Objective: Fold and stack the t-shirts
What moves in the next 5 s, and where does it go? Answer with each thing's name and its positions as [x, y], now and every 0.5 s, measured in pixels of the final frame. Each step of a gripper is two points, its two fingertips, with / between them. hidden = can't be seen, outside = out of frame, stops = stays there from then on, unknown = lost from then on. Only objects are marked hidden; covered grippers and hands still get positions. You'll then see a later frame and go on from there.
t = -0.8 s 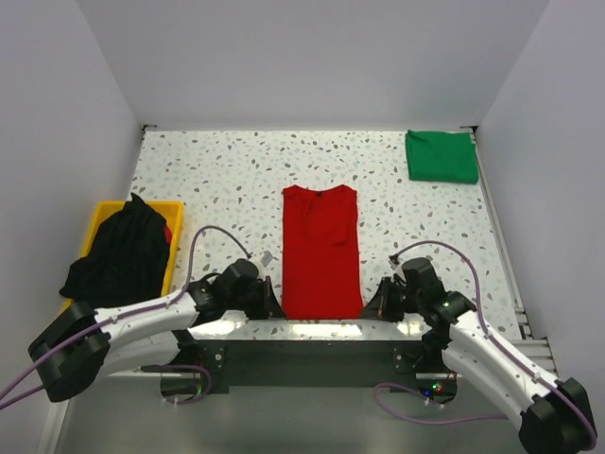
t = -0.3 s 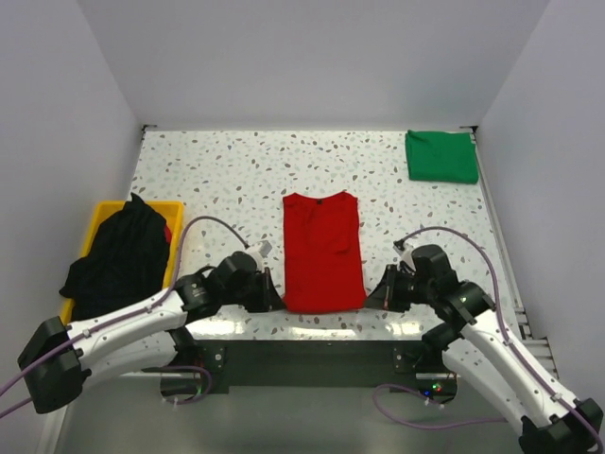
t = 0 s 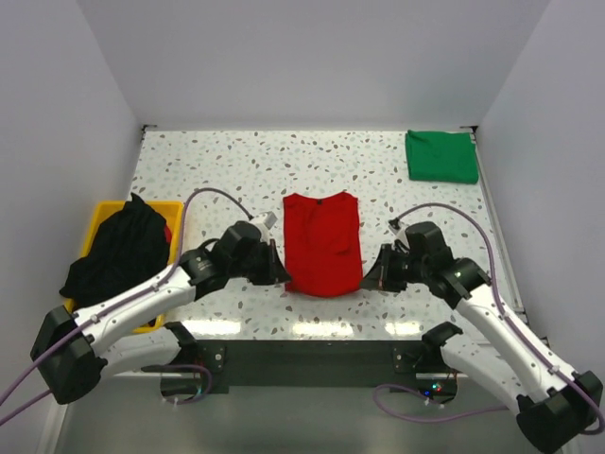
red t-shirt: [322, 246] [322, 230] [325, 218] [316, 211] [309, 206] [310, 207] [310, 209] stops
robot's left gripper: [289, 278]/[289, 278] [294, 220]/[294, 220] [291, 193]/[291, 193] [276, 184]/[276, 184] [250, 177]/[258, 172] [287, 183]/[289, 181] [275, 192]/[277, 190] [275, 186]/[280, 184] [312, 217]/[315, 216] [316, 225]/[317, 225] [312, 224]/[314, 223]
robot's right gripper: [360, 285]/[360, 285] [355, 221]/[355, 221] [355, 181]/[355, 181] [339, 175]/[340, 175] [336, 157]/[348, 166] [316, 195]/[328, 201] [319, 211]/[331, 217] [328, 201]/[341, 207] [339, 195]/[352, 200] [332, 201]/[345, 204] [336, 204]/[336, 204]

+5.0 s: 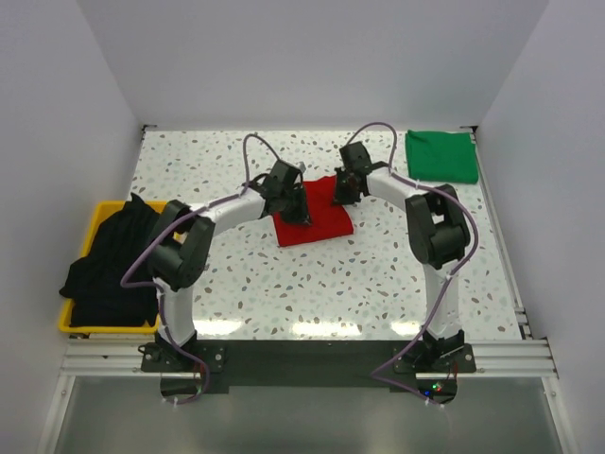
red t-shirt: [312, 211] [347, 187] [382, 162] [406, 149] [414, 141] [425, 130] [429, 128] [434, 133] [445, 146] stops
robot's left gripper: [309, 222]/[311, 222] [271, 214]/[274, 214] [254, 228]/[256, 228] [255, 235]/[257, 235] [257, 237]/[258, 238] [257, 240]/[259, 240] [258, 240]/[259, 240] [258, 240]/[260, 241] [259, 242]/[261, 242] [259, 240]/[260, 240] [255, 230]/[257, 231]
robot's right gripper: [337, 204]/[337, 204] [369, 178]/[369, 178] [406, 138]/[406, 138] [424, 125]/[424, 125] [428, 119]/[429, 119] [434, 108]/[434, 108] [438, 104]/[438, 104] [449, 111]/[449, 111] [438, 131]/[466, 122] [405, 137]/[435, 133] [350, 201]/[382, 198]

